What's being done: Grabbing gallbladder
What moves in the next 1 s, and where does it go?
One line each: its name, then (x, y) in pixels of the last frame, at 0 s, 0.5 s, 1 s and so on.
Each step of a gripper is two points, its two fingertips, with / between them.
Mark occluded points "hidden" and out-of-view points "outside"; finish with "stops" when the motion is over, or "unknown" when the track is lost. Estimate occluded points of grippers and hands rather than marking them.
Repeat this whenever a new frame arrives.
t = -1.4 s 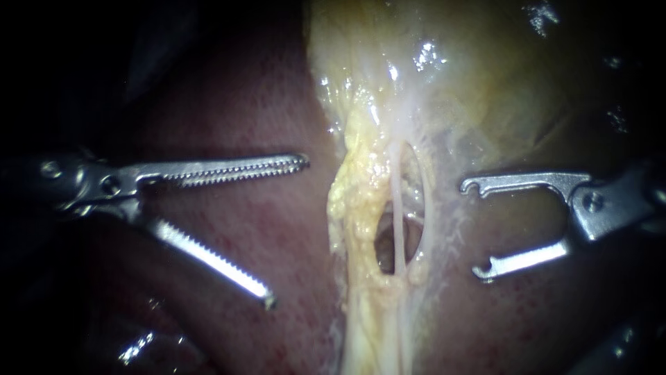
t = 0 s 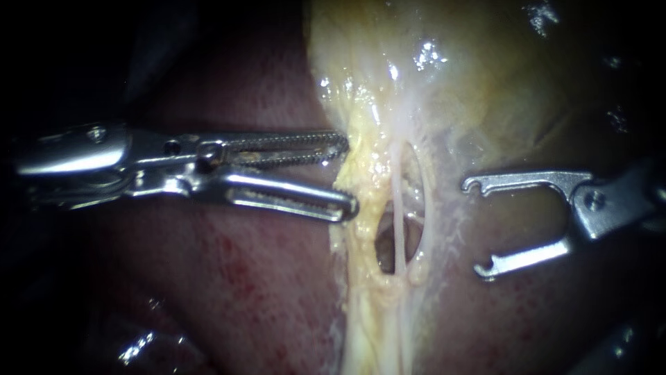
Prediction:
left gripper: (344, 145)/(355, 208) (356, 159)/(360, 190) (358, 165)/(356, 184)

